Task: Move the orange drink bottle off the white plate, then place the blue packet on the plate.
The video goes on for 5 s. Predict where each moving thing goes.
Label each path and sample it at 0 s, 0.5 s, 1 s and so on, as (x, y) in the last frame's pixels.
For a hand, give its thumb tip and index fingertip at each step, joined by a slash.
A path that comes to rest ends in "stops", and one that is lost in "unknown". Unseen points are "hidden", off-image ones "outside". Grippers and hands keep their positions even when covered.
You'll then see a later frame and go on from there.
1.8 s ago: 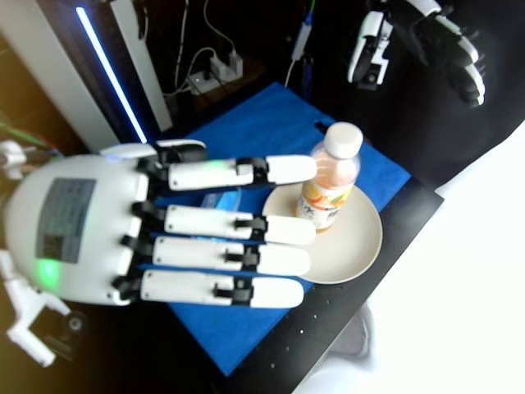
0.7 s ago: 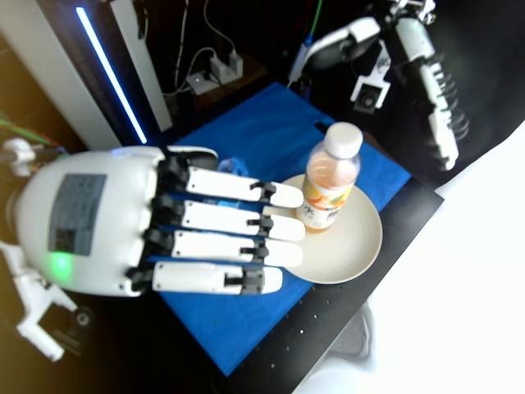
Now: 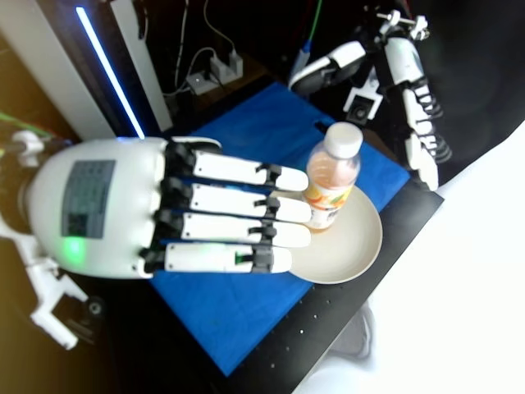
orange drink bottle: (330, 178) (330, 178) (330, 178) (330, 178) (330, 180) (328, 162) (327, 139) (325, 116) (308, 109) (294, 106) (291, 116)
left robot hand: (220, 150)/(307, 181) (217, 136)/(305, 161) (214, 122)/(301, 141) (211, 108)/(298, 121) (210, 104)/(298, 116) (213, 102)/(299, 115) (216, 101)/(301, 114) (220, 100)/(303, 113) (221, 99)/(305, 112) stops
right robot hand: (291, 88)/(433, 188) (280, 103)/(421, 208) (290, 123)/(406, 218) (300, 144)/(392, 229) (299, 159)/(357, 231) (295, 144)/(340, 209) (291, 122)/(328, 183) (287, 100)/(317, 156) (276, 96)/(306, 148) (267, 93)/(297, 141) (267, 99)/(297, 141)

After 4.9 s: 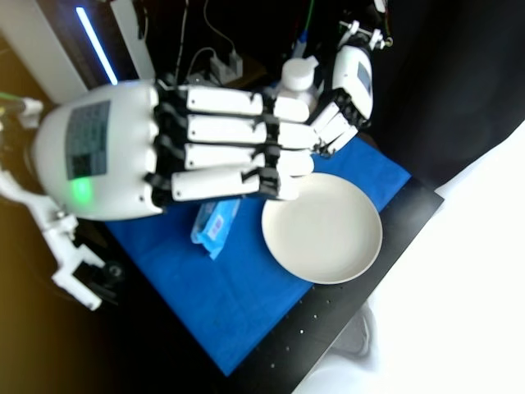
orange drink bottle: (291, 116) (288, 119) (288, 120) (287, 121) (285, 116) (278, 101) (274, 97) stops
left robot hand: (223, 98)/(308, 112) (222, 99)/(307, 114) (222, 100)/(307, 114) (222, 100)/(308, 113) (222, 100)/(308, 112) (221, 98)/(308, 108) (216, 104)/(302, 82) (214, 114)/(296, 72) (227, 142)/(297, 118) (227, 157)/(289, 144) (223, 169)/(279, 164)
right robot hand: (267, 98)/(297, 141) (265, 100)/(296, 143) (262, 95)/(299, 144) (259, 89)/(303, 147) (254, 81)/(302, 144) (246, 71)/(295, 136) (242, 63)/(295, 129) (242, 56)/(299, 121) (257, 47)/(319, 112) (275, 48)/(356, 109) (294, 53)/(397, 108)

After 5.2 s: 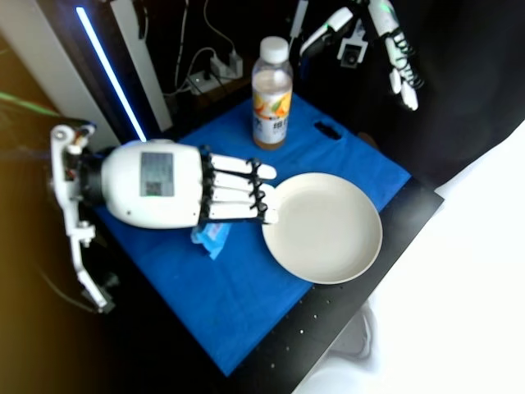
blue packet: (221, 209) (221, 209) (221, 209) (222, 209) (225, 206) (230, 199) (244, 195) (278, 188) (300, 191) (303, 200) (300, 209)
left robot hand: (221, 174)/(275, 172) (216, 188)/(269, 192) (213, 194)/(260, 198) (211, 198)/(250, 201) (212, 198)/(245, 199) (218, 191)/(247, 190) (231, 186)/(259, 182) (265, 180)/(295, 171) (287, 183)/(319, 172) (291, 192)/(322, 182) (288, 200)/(320, 191)
right robot hand: (302, 54)/(413, 108) (296, 36)/(420, 99) (294, 33)/(419, 97) (293, 33)/(418, 97) (293, 33)/(417, 98) (294, 34)/(417, 99) (295, 36)/(417, 102) (294, 39)/(415, 104) (295, 42)/(412, 106) (294, 43)/(409, 108) (290, 42)/(406, 109)

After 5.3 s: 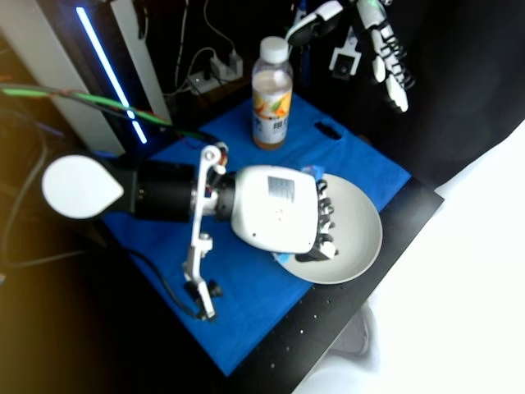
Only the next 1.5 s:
left robot hand: (287, 205)/(318, 197) (291, 193)/(336, 179) (295, 181)/(354, 161) (299, 168)/(372, 144)
right robot hand: (288, 41)/(404, 110) (291, 40)/(409, 108) (294, 39)/(413, 106) (297, 38)/(418, 104)

